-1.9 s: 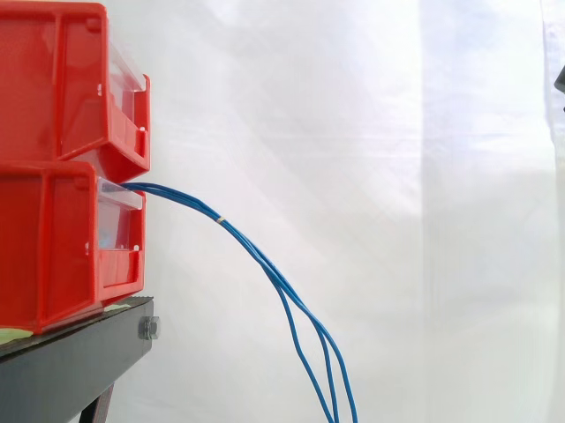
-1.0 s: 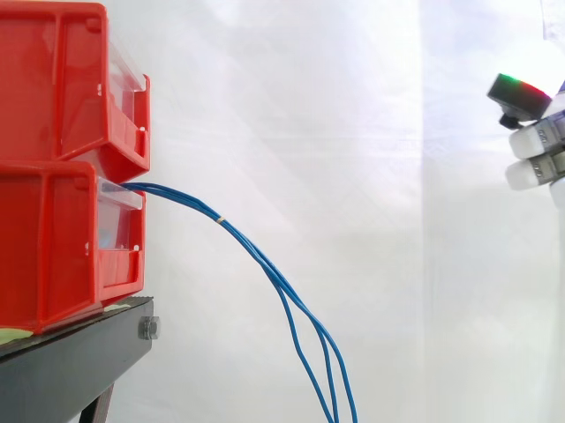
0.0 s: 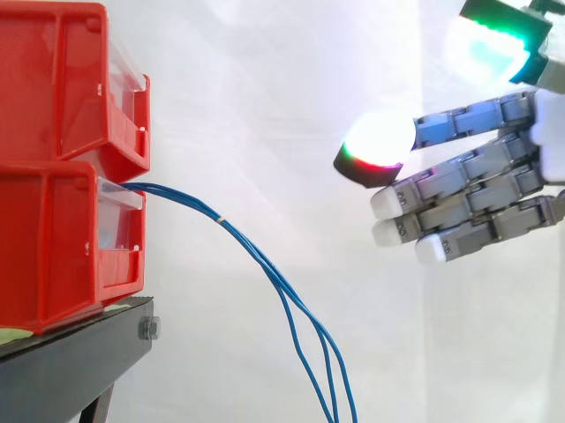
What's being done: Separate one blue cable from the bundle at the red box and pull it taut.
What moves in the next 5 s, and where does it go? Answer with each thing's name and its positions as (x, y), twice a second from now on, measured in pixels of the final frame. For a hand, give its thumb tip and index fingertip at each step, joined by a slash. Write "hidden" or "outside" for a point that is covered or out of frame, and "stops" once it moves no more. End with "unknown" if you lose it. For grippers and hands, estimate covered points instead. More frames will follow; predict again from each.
blue cable with tape marker: (263, 269) (263, 269) (263, 269) (263, 269) (263, 269) (263, 269) (263, 269) (274, 265) (268, 267) stops
plain blue cable: (269, 270) (269, 270) (269, 270) (269, 270) (269, 270) (269, 270) (269, 270) (281, 266) (274, 268) stops
plain blue cable: (257, 275) (257, 275) (257, 275) (257, 275) (257, 275) (257, 275) (257, 275) (269, 271) (262, 273) stops
five-fingered robot hand: (480, 53)/(376, 141) (451, 101)/(347, 179) (415, 142)/(311, 217) (373, 178)/(269, 253) (332, 214)/(228, 289) (318, 213)/(220, 285) (303, 212)/(213, 281) (291, 186)/(204, 256) (290, 211)/(215, 272) (294, 212)/(224, 284) (288, 191)/(220, 266)

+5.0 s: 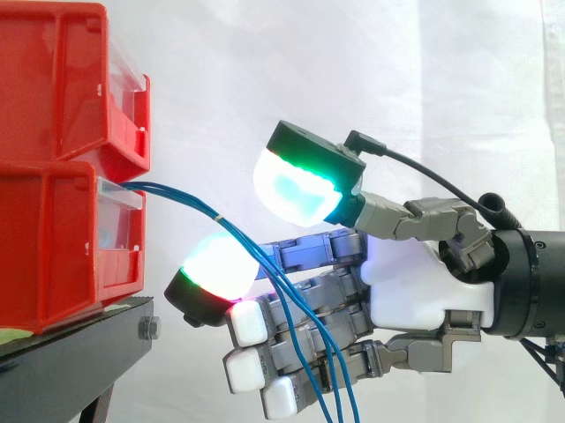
blue cable with tape marker: (264, 268) (265, 268) (277, 264) (281, 262) (282, 262) (285, 260) (290, 258) (294, 254) stops
plain blue cable: (270, 269) (271, 269) (285, 263) (289, 261) (290, 261) (293, 259) (298, 257) (298, 253) (306, 252) stops
plain blue cable: (258, 274) (259, 274) (271, 270) (275, 268) (276, 268) (279, 266) (285, 264) (290, 259) stops
five-fingered robot hand: (288, 191)/(220, 266) (293, 197)/(221, 275) (286, 201)/(222, 260) (286, 200)/(223, 255) (289, 200)/(226, 257) (288, 200)/(230, 256) (281, 191)/(228, 248) (277, 198)/(225, 235) (281, 183)/(228, 235) (288, 197)/(232, 237) (288, 204)/(237, 238)

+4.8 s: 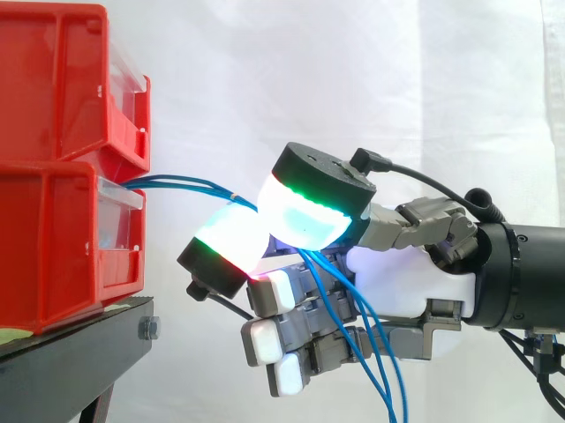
blue cable with tape marker: (296, 255) (301, 252) (304, 251) (306, 250) (306, 250) (306, 250) (307, 250) (303, 251) (301, 252) (304, 251) (306, 250)
plain blue cable: (302, 253) (311, 251) (313, 249) (315, 248) (313, 248) (312, 248) (314, 248) (312, 249) (307, 250) (309, 249) (314, 248)
plain blue cable: (290, 259) (297, 258) (300, 256) (301, 255) (301, 255) (302, 255) (302, 255) (298, 256) (297, 257) (299, 256) (301, 256)
five-fingered robot hand: (294, 217)/(235, 239) (280, 184)/(241, 237) (277, 172)/(244, 234) (277, 166)/(246, 231) (279, 174)/(248, 231) (292, 200)/(250, 232) (285, 182)/(247, 231) (274, 174)/(245, 232) (283, 188)/(245, 233) (284, 184)/(245, 232) (278, 171)/(245, 232)

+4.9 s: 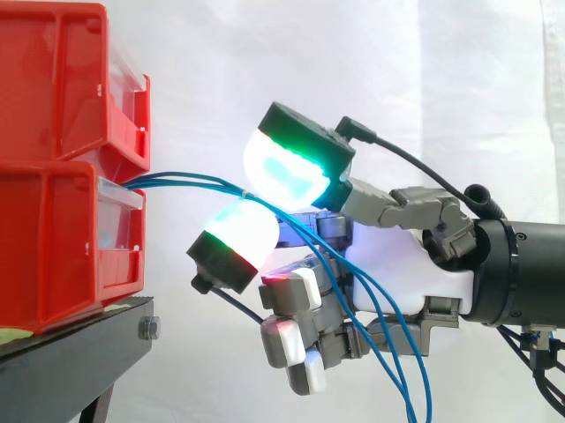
blue cable with tape marker: (306, 250) (307, 250) (308, 250) (308, 249) (313, 247) (322, 243) (327, 242) stops
plain blue cable: (314, 249) (315, 248) (315, 248) (315, 248) (319, 245) (328, 241) (334, 240) stops
plain blue cable: (301, 256) (302, 255) (302, 255) (303, 255) (308, 252) (318, 248) (324, 247) stops
five-fingered robot hand: (277, 173)/(245, 232) (279, 166)/(246, 231) (280, 159)/(248, 231) (281, 160)/(249, 231) (287, 177)/(252, 226) (291, 166)/(253, 219) (277, 152)/(253, 217) (291, 169)/(255, 217) (301, 171)/(253, 215) (298, 164)/(251, 212) (294, 157)/(249, 209)

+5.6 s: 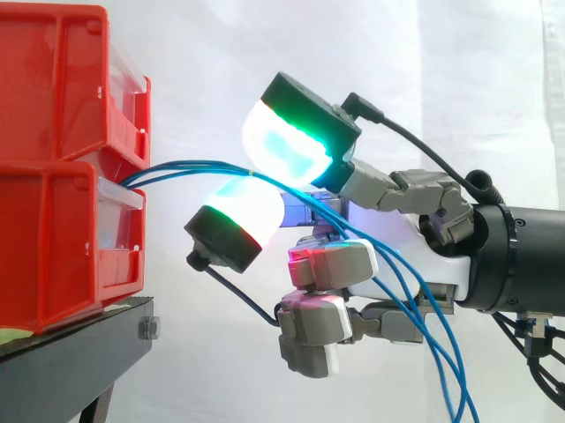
blue cable with tape marker: (328, 238) (318, 241) (320, 241) (314, 244) (318, 243) (322, 242) (323, 242) (323, 242) (322, 242) (332, 241) (319, 245)
plain blue cable: (334, 236) (328, 239) (331, 239) (325, 241) (332, 243) (339, 244) (339, 243) (335, 242) (331, 241) (328, 241) (323, 243)
plain blue cable: (326, 243) (314, 247) (316, 247) (310, 248) (318, 246) (326, 245) (329, 244) (328, 245) (328, 245) (328, 246) (324, 249)
five-fingered robot hand: (276, 147)/(249, 208) (278, 160)/(252, 213) (281, 154)/(250, 213) (277, 161)/(250, 216) (289, 168)/(252, 215) (300, 174)/(254, 214) (303, 176)/(257, 215) (301, 176)/(260, 216) (299, 175)/(263, 218) (297, 169)/(255, 217) (291, 179)/(253, 223)

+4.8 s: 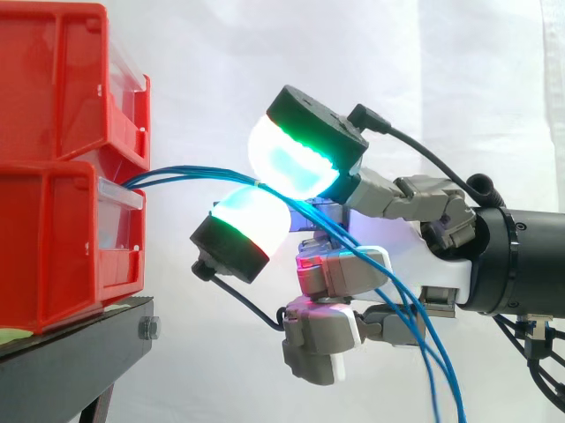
blue cable with tape marker: (331, 241) (301, 250) (272, 265) (244, 280) (228, 284) (229, 284) (226, 284) stops
plain blue cable: (324, 241) (320, 246) (316, 248) (311, 250) (307, 247) (296, 254) (297, 258) (297, 260) (293, 259) (298, 264) (307, 259)
plain blue cable: (328, 247) (318, 252) (313, 256) (308, 261) (309, 260) (295, 263) (290, 264) (288, 265) (291, 266) (287, 267) (293, 265)
five-fingered robot hand: (282, 161)/(254, 219) (305, 205)/(252, 229) (294, 193)/(252, 230) (284, 181)/(252, 230) (270, 149)/(249, 226) (280, 186)/(247, 234) (275, 184)/(249, 236) (279, 192)/(248, 238) (294, 210)/(246, 239) (275, 188)/(252, 244) (272, 159)/(259, 239)

